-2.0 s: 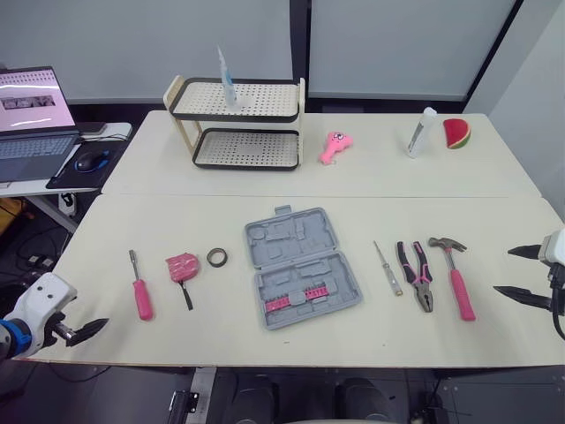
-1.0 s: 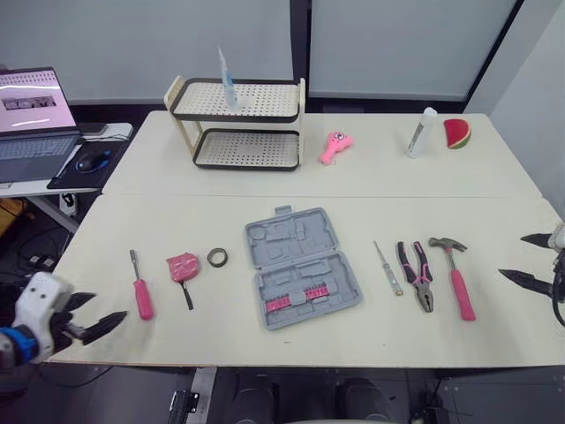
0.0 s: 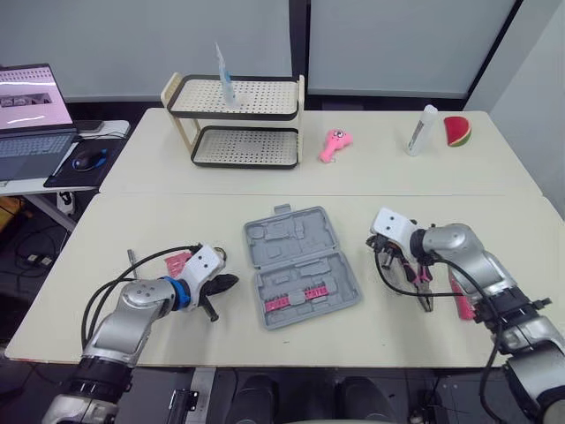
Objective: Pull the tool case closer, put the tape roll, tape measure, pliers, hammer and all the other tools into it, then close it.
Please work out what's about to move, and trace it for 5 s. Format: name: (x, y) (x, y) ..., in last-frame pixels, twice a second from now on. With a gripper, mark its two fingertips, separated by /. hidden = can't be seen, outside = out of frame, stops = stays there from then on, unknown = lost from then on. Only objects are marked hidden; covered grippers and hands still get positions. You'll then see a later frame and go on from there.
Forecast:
grey tool case: (302, 268) (302, 268) (306, 270) (315, 280) (321, 298) (323, 308) (323, 317) (323, 323) stops
left gripper: (236, 276)/(239, 280) (251, 272)/(253, 276) (260, 268)/(262, 271) (271, 275)/(273, 277) (277, 288)/(279, 290) (278, 297)/(280, 300) (277, 305)/(279, 308) (276, 311)/(278, 313) (274, 312)/(276, 315) (272, 313)/(273, 316) (237, 315)/(245, 317)
right gripper: (366, 240)/(367, 244) (343, 246)/(343, 248) (340, 253)/(340, 256) (352, 271)/(352, 273) (361, 290)/(361, 293) (363, 300)/(363, 303) (365, 308)/(365, 311) (365, 313)/(365, 316) (364, 314)/(364, 317) (363, 316)/(363, 318) (389, 316)/(385, 320)

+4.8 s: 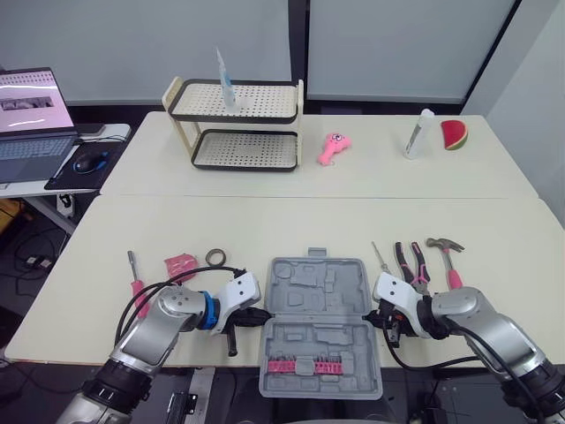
black tape roll: (217, 257) (217, 257) (217, 257) (217, 257) (217, 257) (217, 257) (214, 256) (208, 254) (217, 257) (264, 259) (278, 263)
left gripper: (270, 314)/(272, 317) (188, 318)/(205, 317) (106, 322)/(137, 317) (63, 324)/(103, 320) (109, 293)/(140, 309) (174, 264)/(187, 290) (204, 256)/(211, 281) (214, 254)/(222, 278) (222, 257)/(225, 266) (269, 261)/(270, 266) (284, 263)/(284, 267)
right gripper: (362, 316)/(362, 319) (429, 315)/(420, 321) (495, 313)/(479, 323) (523, 297)/(499, 316) (452, 271)/(438, 308) (381, 255)/(374, 297) (353, 249)/(344, 290) (341, 250)/(331, 291) (336, 252)/(326, 294) (342, 256)/(328, 296) (346, 256)/(329, 293)

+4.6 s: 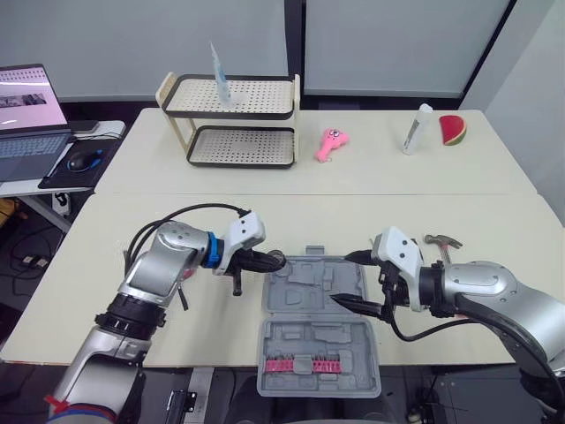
black tape roll: (275, 260) (279, 263) (282, 266) stops
left gripper: (281, 261)/(282, 266) (284, 263)/(285, 268) (288, 265)/(289, 270) (289, 259)/(292, 273) (291, 258)/(294, 271) (294, 257)/(297, 269) (284, 245)/(287, 256) (274, 232)/(277, 243) (123, 255)/(142, 260) (53, 335)/(95, 328) (56, 338)/(100, 335)
right gripper: (343, 257)/(329, 296) (346, 256)/(329, 292) (346, 255)/(330, 291) (347, 255)/(330, 291) (347, 255)/(330, 291) (347, 255)/(330, 291) (347, 253)/(331, 289) (348, 250)/(331, 286) (482, 261)/(449, 285) (520, 300)/(486, 320) (508, 303)/(478, 327)

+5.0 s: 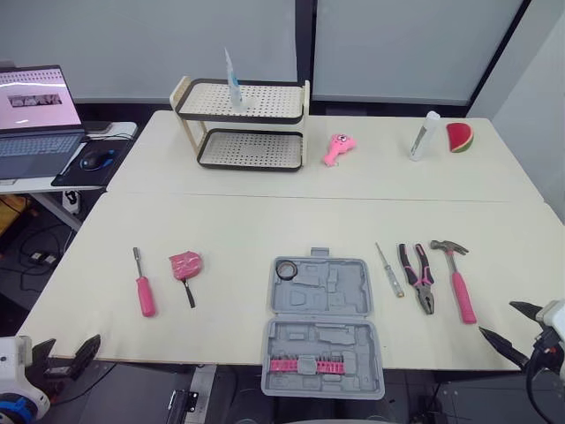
pink tape measure: (183, 267) (183, 267) (183, 267) (183, 267) (186, 265) (194, 264) (223, 275) (248, 290) (237, 308) (231, 321) (230, 323)
left gripper: (56, 338)/(100, 335) (115, 307)/(158, 301) (144, 292)/(180, 288) (173, 278)/(201, 276) (184, 279)/(194, 279) (200, 276)/(206, 276) (224, 290)/(229, 292) (242, 310)/(245, 313) (228, 330)/(231, 333) (220, 343)/(224, 346) (215, 347)/(220, 354)
right gripper: (508, 303)/(478, 327) (403, 261)/(396, 307) (383, 259)/(378, 306) (363, 257)/(359, 304) (357, 258)/(354, 306) (358, 258)/(355, 306) (362, 261)/(358, 310) (365, 267)/(360, 316) (357, 275)/(356, 326) (349, 281)/(351, 334) (348, 281)/(350, 335)

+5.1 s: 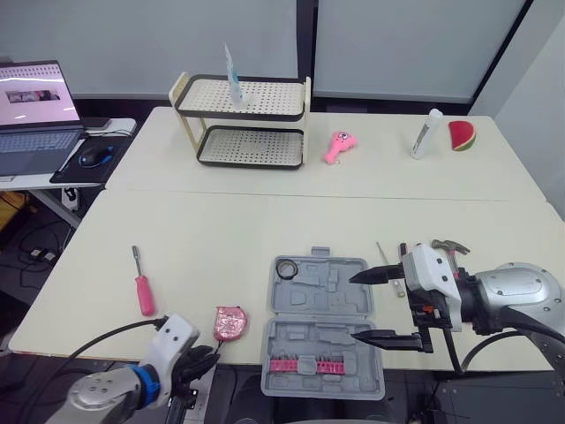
pink tape measure: (230, 323) (230, 323) (230, 323) (228, 324) (226, 325) (253, 307) (279, 295) (284, 296) (285, 295) (289, 298) (358, 302)
left gripper: (214, 348)/(220, 355) (219, 322)/(218, 350) (226, 302)/(218, 345) (234, 303)/(226, 345) (232, 308)/(226, 345) (257, 289)/(255, 328) (281, 275)/(281, 317) (287, 275)/(288, 318) (288, 275)/(289, 317) (284, 277)/(282, 327) (278, 290)/(273, 347)
right gripper: (348, 281)/(350, 335) (344, 282)/(346, 338) (342, 283)/(343, 340) (343, 282)/(343, 338) (343, 282)/(343, 337) (332, 286)/(322, 318) (310, 293)/(293, 302) (288, 291)/(280, 293) (290, 293)/(285, 292) (295, 296)/(292, 293) (363, 301)/(360, 298)

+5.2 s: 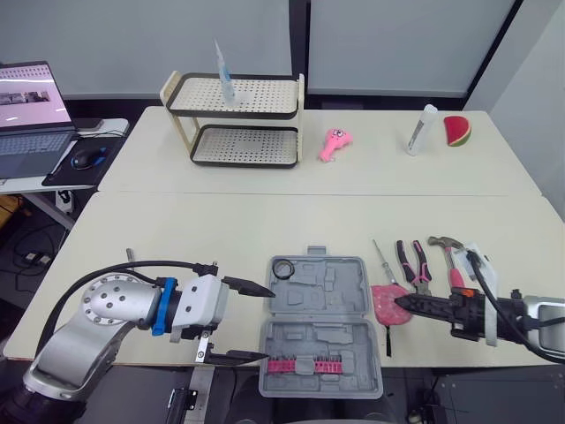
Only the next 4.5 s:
pink tape measure: (391, 304) (401, 329) (401, 335) (406, 335) (406, 335) (406, 335) (406, 335) (405, 334) (403, 309) (410, 325)
left gripper: (275, 296)/(269, 355) (284, 307)/(276, 369) (289, 306)/(281, 369) (292, 306)/(285, 369) (295, 310)/(288, 374) (298, 314)/(290, 379) (301, 316)/(293, 381) (299, 314)/(293, 377) (283, 271)/(288, 323) (284, 275)/(289, 328)
right gripper: (396, 303)/(394, 300) (404, 326)/(402, 325) (406, 331)/(404, 330) (422, 324)/(419, 334) (416, 311)/(418, 357) (406, 315)/(411, 360) (405, 316)/(409, 357) (403, 319)/(406, 353) (406, 284)/(412, 306) (414, 293)/(413, 317)

